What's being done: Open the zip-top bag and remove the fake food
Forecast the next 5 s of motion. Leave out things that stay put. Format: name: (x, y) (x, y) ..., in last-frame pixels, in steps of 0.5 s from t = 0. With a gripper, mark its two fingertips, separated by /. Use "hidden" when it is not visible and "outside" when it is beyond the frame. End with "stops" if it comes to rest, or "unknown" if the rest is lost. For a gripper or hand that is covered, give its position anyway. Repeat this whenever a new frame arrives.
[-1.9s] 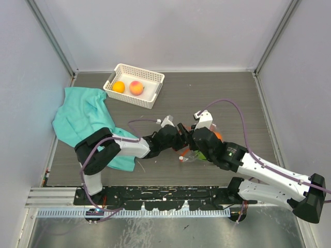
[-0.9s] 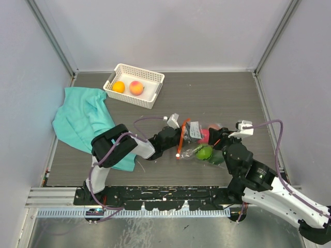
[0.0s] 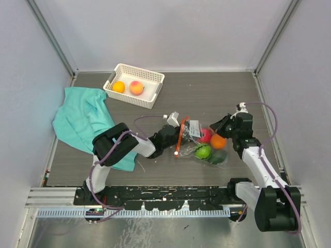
red apple: (205, 135) (202, 136) (198, 137) hidden hidden hidden (146, 98) (146, 90) (138, 83) (125, 78) (123, 79)
robot's left gripper: (194, 137)/(203, 133) (193, 138)/(204, 134) (192, 139)/(203, 134) (183, 137)/(196, 134) (166, 129)/(181, 131) (151, 118)/(165, 125) (144, 101)/(153, 112) (143, 85)/(148, 95) (136, 78)/(145, 86) (118, 79)/(132, 81) (115, 83)/(125, 77)
robot's right gripper: (211, 126)/(211, 126) (209, 133)/(209, 133) (208, 135)/(208, 136) (205, 137)/(205, 137) (205, 136)/(205, 136) (207, 132)/(207, 132) (206, 128)/(207, 128) (204, 128)/(205, 128) stops

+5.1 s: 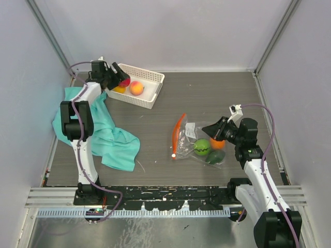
peach: (136, 88) (144, 88) stops
robot's left gripper: (119, 84)/(128, 77) (124, 83)/(131, 71) (129, 77)/(132, 64) (147, 73)/(149, 64) (157, 84)/(161, 84) (144, 99)/(153, 105) (123, 113)/(138, 117) (117, 129)/(133, 127) (126, 140)/(138, 136) (130, 142)/(141, 137) (131, 143)/(141, 138)
robot's right gripper: (203, 128)/(204, 128) (203, 129)/(203, 129) (199, 126)/(202, 126) (196, 121)/(199, 120) (184, 109)/(188, 106) (161, 106)/(168, 102) (147, 115)/(158, 109) (157, 129)/(168, 121) (174, 134)/(183, 126) (170, 133)/(180, 126) (181, 134)/(189, 128)

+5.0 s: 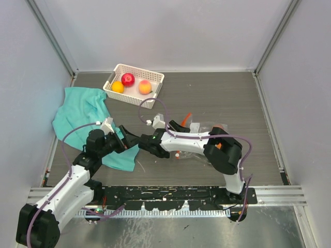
bright orange fruit: (220, 143) (221, 142) (219, 141) (215, 140) (212, 139) (212, 139) (217, 140) hidden (218, 140) stops
reddish-brown round fruit: (218, 130) (217, 130) (216, 130) hidden hidden hidden hidden (209, 130) stops
robot's left gripper: (132, 144)/(141, 138) (141, 141)/(147, 137) (154, 133)/(157, 130) (176, 133)/(177, 133) (188, 141)/(190, 143) (192, 145)/(196, 153) (193, 145)/(196, 156) (193, 145)/(196, 157) (194, 143)/(197, 156) stops
robot's right gripper: (182, 134)/(189, 129) (188, 131)/(190, 131) (190, 129)/(190, 129) (190, 131)/(190, 131) (192, 132)/(192, 132) (191, 134)/(191, 134) (187, 141)/(194, 138) (203, 136)/(206, 136) (210, 143)/(210, 143) (210, 144)/(210, 144) (219, 146)/(220, 147)

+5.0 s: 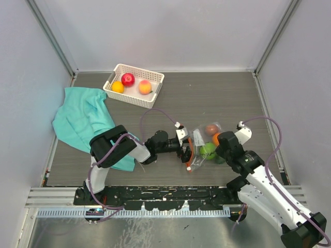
clear zip-top bag with orange zipper: (205, 146) (205, 146) (203, 146) (200, 146) stops
small green striped watermelon: (208, 151) (204, 150) (198, 147) (193, 144) (186, 145) (180, 146) (168, 142) (142, 133) hidden (120, 100) hidden
robot's left gripper: (194, 142)/(199, 156) (195, 140)/(201, 156) (194, 140)/(201, 155) (192, 142)/(198, 153) (187, 141)/(194, 151) (177, 144)/(187, 147) (163, 146)/(175, 147) (135, 132)/(148, 139) (121, 115)/(131, 126) (115, 101)/(126, 110) (114, 86)/(127, 92)
robot's right gripper: (219, 147)/(219, 147) (214, 152)/(215, 152) (205, 152)/(206, 152) (202, 151)/(203, 151) (203, 152)/(203, 152) (203, 151)/(203, 152) (203, 152)/(203, 152) (203, 151)/(203, 152) (203, 151)/(203, 151) (203, 150)/(203, 150) (202, 146)/(203, 146)

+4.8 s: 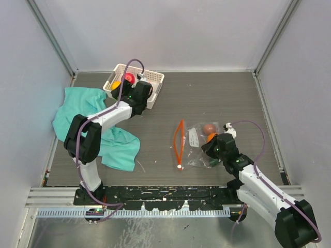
small green striped watermelon: hidden (123, 79) hidden hidden (134, 89) (132, 89) stops
robot's left gripper: (113, 92)/(125, 99) (116, 76)/(130, 80) (115, 77)/(130, 76) (123, 87)/(136, 79) (126, 80)/(139, 71) (121, 93)/(132, 88) (123, 107)/(133, 104) (131, 115)/(135, 113) (134, 125)/(136, 122) (136, 134)/(139, 130) (138, 136)/(140, 132)
robot's right gripper: (203, 147)/(203, 147) (201, 144)/(202, 145) (200, 144)/(202, 144) (200, 144)/(202, 145) (196, 139)/(201, 140) (194, 131)/(203, 130) (198, 127)/(208, 127) (210, 124)/(219, 127) (213, 123)/(221, 126) (214, 124)/(216, 125) (212, 124)/(213, 124)

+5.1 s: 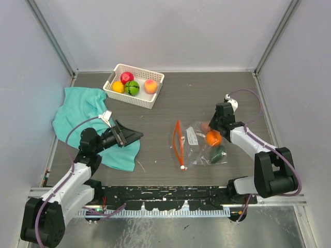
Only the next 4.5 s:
clear zip-top bag with orange zipper: (198, 144) (198, 146) (198, 148) (197, 151) (197, 152) (197, 153) (195, 156) (196, 159) stops
bright orange fruit: (214, 138) (212, 139) (210, 143) (208, 146) (207, 147) (207, 149) (206, 152) stops
dark green avocado: (217, 154) (217, 155) (217, 158) (216, 160) (214, 161) (213, 163) (210, 167) (213, 168) stops
reddish-brown round fruit: (206, 128) (203, 130) (198, 134) (195, 137) (195, 140) (193, 143) (193, 149) (194, 152) stops
robot's left gripper: (140, 137)/(142, 134) (156, 142)/(158, 141) (167, 149)/(170, 148) (175, 151)/(178, 150) (179, 147)/(185, 145) (180, 148)/(187, 145) (181, 151)/(190, 149) (180, 150)/(187, 153) (182, 159)/(187, 166) (187, 156)/(191, 168)
robot's right gripper: (212, 123)/(212, 124) (210, 128)/(210, 128) (207, 131)/(207, 131) (202, 133)/(202, 133) (198, 134)/(199, 134) (194, 135)/(195, 135) (190, 140)/(191, 140) (189, 143)/(189, 143) (188, 140)/(193, 139) (193, 142)/(199, 140)

